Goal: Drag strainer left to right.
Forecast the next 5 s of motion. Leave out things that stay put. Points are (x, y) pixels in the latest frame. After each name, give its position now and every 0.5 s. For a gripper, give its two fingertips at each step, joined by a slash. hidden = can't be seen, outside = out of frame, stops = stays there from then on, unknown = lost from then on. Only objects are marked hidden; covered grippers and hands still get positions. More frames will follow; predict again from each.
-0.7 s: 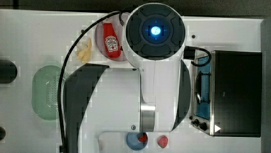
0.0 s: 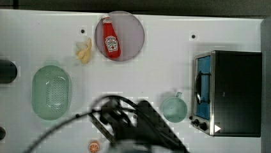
green oval strainer: (51, 92) (51, 92) (51, 92) (51, 92) (55, 91) (60, 91) (63, 90) (73, 89) (83, 88) (93, 87) (110, 87)
gripper: (141, 136)/(117, 107) (83, 110)/(68, 86) (44, 119)/(35, 97) (51, 108)/(48, 88) (72, 99)/(71, 82) (73, 99)/(73, 81) (76, 99)/(76, 83) (83, 98)/(85, 81) (95, 99)/(96, 82) (107, 94)/(107, 77) (124, 92)/(124, 75)

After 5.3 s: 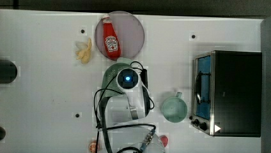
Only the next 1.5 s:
green oval strainer: (121, 90) (130, 91) (139, 90) (144, 90)
gripper: (132, 97)/(132, 80) (143, 97)/(143, 80) (154, 97)/(155, 80) (156, 100)/(154, 83)

